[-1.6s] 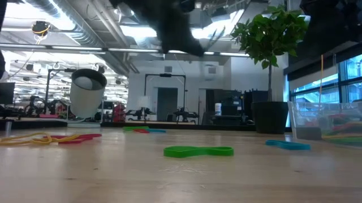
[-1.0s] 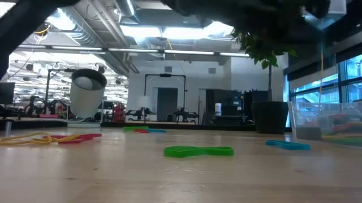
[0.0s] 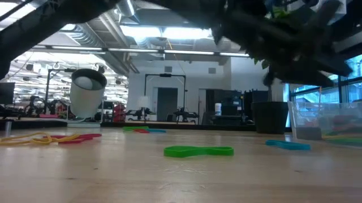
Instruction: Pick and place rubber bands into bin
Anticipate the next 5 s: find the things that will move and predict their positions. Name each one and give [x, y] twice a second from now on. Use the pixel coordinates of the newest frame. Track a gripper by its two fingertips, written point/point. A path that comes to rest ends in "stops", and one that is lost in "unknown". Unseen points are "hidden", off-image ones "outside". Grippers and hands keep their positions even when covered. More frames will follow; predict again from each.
red rubber band: [74, 138] [74, 138] [74, 138] [74, 138] [74, 138] [74, 138] [97, 128] [177, 83] [296, 77] [344, 97] [341, 120]
robot's left gripper: [333, 83]/[350, 74] [296, 74]/[297, 73] [207, 72]/[207, 72] [106, 76]/[106, 76] [87, 103]/[78, 102] [92, 140]/[82, 143] [112, 125]/[112, 125] [183, 71]/[183, 71] [322, 50]/[322, 50] [339, 78]/[344, 76] [282, 73]/[289, 70]
robot's right gripper: outside outside outside [253, 20]/[260, 36] [254, 25]/[261, 43] [263, 17]/[268, 35] outside/[278, 11] outside outside outside outside

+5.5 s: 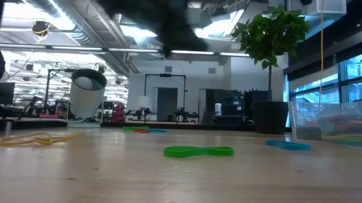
green rubber band: [199, 151] [199, 151] [199, 151] [202, 141] [217, 88] [278, 55] [334, 90] [359, 109] [355, 109] [351, 83] [350, 110]
robot's left gripper: [208, 51]/[208, 51] [136, 33]/[136, 33] [113, 36]/[113, 36] [106, 40]/[106, 40] [105, 39]/[105, 39] [105, 35]/[105, 35] [114, 35]/[114, 35] [117, 41]/[117, 40] stops
robot's right gripper: outside [235, 42]/[234, 53] [203, 107]/[204, 108] [198, 155]/[201, 151] [220, 108]/[220, 108] [274, 39]/[274, 39] [351, 85]/[351, 85] outside outside [352, 68]/outside [351, 97]/outside

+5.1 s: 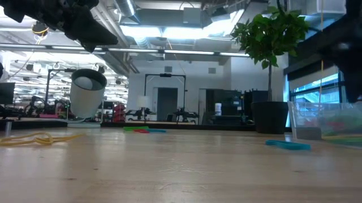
blue rubber band: [288, 145] [288, 145] [288, 145] [288, 145] [283, 145] [279, 145] [279, 145] [276, 139] [273, 105] [320, 73] [348, 115]
robot's left gripper: [118, 42]/[117, 40] [118, 42]/[117, 40] [119, 44]/[118, 42] [118, 46]/[117, 44] stops
robot's right gripper: [352, 105]/outside [311, 72]/[321, 80] [269, 70]/[271, 75] [278, 134]/[276, 133] [264, 140]/[264, 140] [252, 78]/[252, 78] [264, 120]/[261, 120] [269, 151]/[267, 149] [247, 85]/[247, 85] [324, 59]/[324, 59] [354, 122]/[354, 122]

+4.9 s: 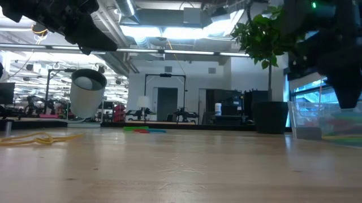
red rubber band: hidden hidden hidden hidden hidden hidden hidden [130, 67] [237, 62] [344, 56] [321, 109]
robot's left gripper: [117, 49]/[116, 47] [117, 46]/[116, 44] [85, 52]/[78, 42] outside outside outside outside [138, 55]/[138, 55] [238, 54]/[238, 54] [338, 48]/[338, 48] [317, 98]/[324, 94]
robot's right gripper: [348, 117]/[348, 117] [344, 98]/[346, 99] [328, 67]/[332, 72] [327, 64]/[328, 69] [327, 64]/[328, 69] [326, 57]/[326, 64] [327, 46]/[327, 56] [328, 45]/[328, 55] [302, 33]/[304, 41] [293, 14]/[296, 25] [292, 12]/[294, 23]

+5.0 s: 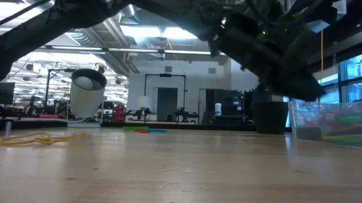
red rubber band: [321, 109] [318, 125] stops
green rubber band: [136, 129] [136, 129] [136, 129] [136, 129] [136, 129] [136, 129] [136, 129] [137, 125] [157, 92] [202, 66] [264, 75]
robot's left gripper: [317, 98]/[324, 94] [273, 48]/[277, 43] [214, 55]/[216, 53] [165, 60]/[166, 58] [142, 93]/[146, 91] [132, 121]/[136, 121] [128, 130]/[130, 130] [130, 127]/[130, 127] [146, 89]/[146, 89] [191, 50]/[191, 50] [285, 40]/[285, 40]
robot's right gripper: [292, 12]/[294, 23] [292, 12]/[295, 24] [292, 13]/[295, 24] [290, 14]/[294, 26] [285, 20]/[290, 30] [284, 21]/[290, 31] [283, 22]/[289, 31] [283, 22]/[289, 31] [284, 23]/[290, 32] [293, 14]/[295, 24] [294, 11]/[296, 21]

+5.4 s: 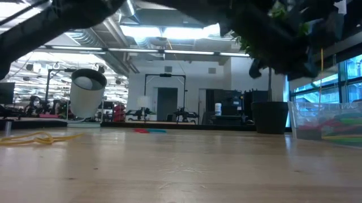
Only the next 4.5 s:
green rubber band: [315, 82] [312, 97] [310, 113] [309, 125] stops
blue rubber band: [156, 131] [156, 131] [156, 131] [156, 131] [156, 131] [156, 131] [158, 131] [176, 120] [232, 66] [319, 72]
robot's left gripper: [316, 73]/[316, 73] [306, 89]/[318, 86] [281, 65]/[287, 62] [222, 55]/[222, 55] [139, 28]/[139, 28] [93, 31]/[93, 31] [84, 33]/[84, 33] [88, 35]/[88, 35] [100, 40]/[100, 40] [126, 44]/[126, 44]
robot's right gripper: [294, 11]/[296, 21] [294, 11]/[296, 21] [294, 11]/[296, 21] [264, 6]/[266, 17] [175, 48]/[186, 54] [158, 111]/[172, 113] [165, 131]/[175, 132] [175, 111]/[176, 111] [229, 56]/[229, 56] [327, 57]/[327, 57]

